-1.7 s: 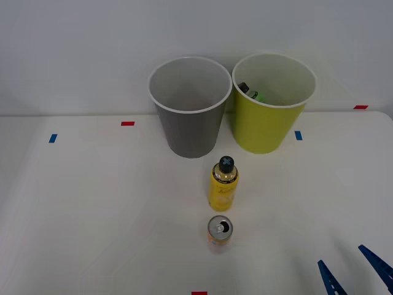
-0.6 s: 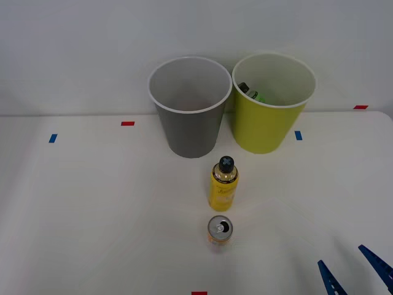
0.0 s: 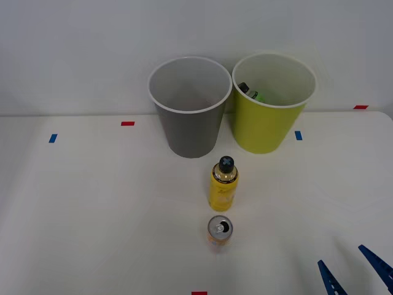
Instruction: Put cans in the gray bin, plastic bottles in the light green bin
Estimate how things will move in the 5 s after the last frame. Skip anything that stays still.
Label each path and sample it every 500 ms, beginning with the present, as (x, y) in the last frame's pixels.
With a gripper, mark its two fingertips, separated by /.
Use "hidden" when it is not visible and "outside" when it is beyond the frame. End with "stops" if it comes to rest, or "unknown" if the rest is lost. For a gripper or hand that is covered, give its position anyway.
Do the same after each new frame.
robot's right gripper: (324, 265)/(361, 251) (324, 265)/(361, 251) (324, 265)/(361, 251) (320, 272)/(355, 257) (309, 274)/(342, 257) (277, 272)/(306, 248) (253, 268)/(287, 238) (245, 274)/(279, 243) (226, 268)/(259, 236) (217, 256)/(249, 227) (209, 251)/(241, 221)

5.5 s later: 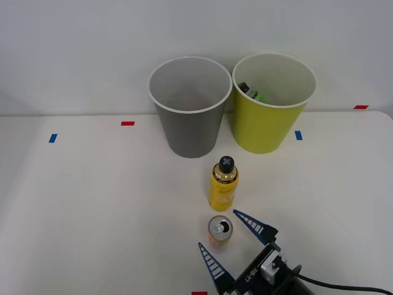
orange and pink drink can: (219, 234) (219, 234) (219, 234) (220, 234) (222, 235) (216, 204) (207, 154) (197, 103) (184, 65) (172, 38) (169, 38)
robot's right gripper: (203, 245)/(235, 215) (201, 243)/(232, 213) (199, 245)/(231, 213) (207, 233)/(220, 220) (212, 226)/(212, 226) (214, 222)/(215, 222) (204, 168)/(204, 167) (191, 85)/(192, 84) (175, 39)/(176, 38) (164, 24)/(165, 24) (161, 27)/(162, 26)

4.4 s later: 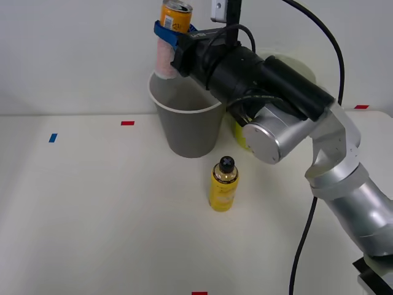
orange and pink drink can: (173, 37) (170, 38) (170, 51) (185, 124) hidden hidden hidden hidden hidden hidden hidden
robot's right gripper: (166, 23)/(166, 23) (161, 27)/(162, 27) (155, 29)/(171, 24) (143, 32)/(184, 21) (148, 29)/(188, 19) (185, 42)/(221, 36) (224, 81)/(257, 78) (261, 121)/(295, 115) (281, 163)/(317, 156) (307, 203)/(345, 197) (332, 216)/(379, 209)

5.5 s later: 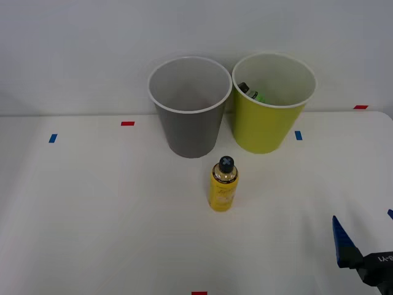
robot's right gripper: (339, 221)/(390, 217) (340, 238)/(381, 238) (346, 257)/(392, 255) (353, 267)/(392, 266) (363, 261)/outside (358, 252)/outside (341, 246)/(381, 241) (313, 231)/(350, 227) (329, 240)/(367, 239) (333, 245)/(371, 245) (330, 250)/(371, 246)

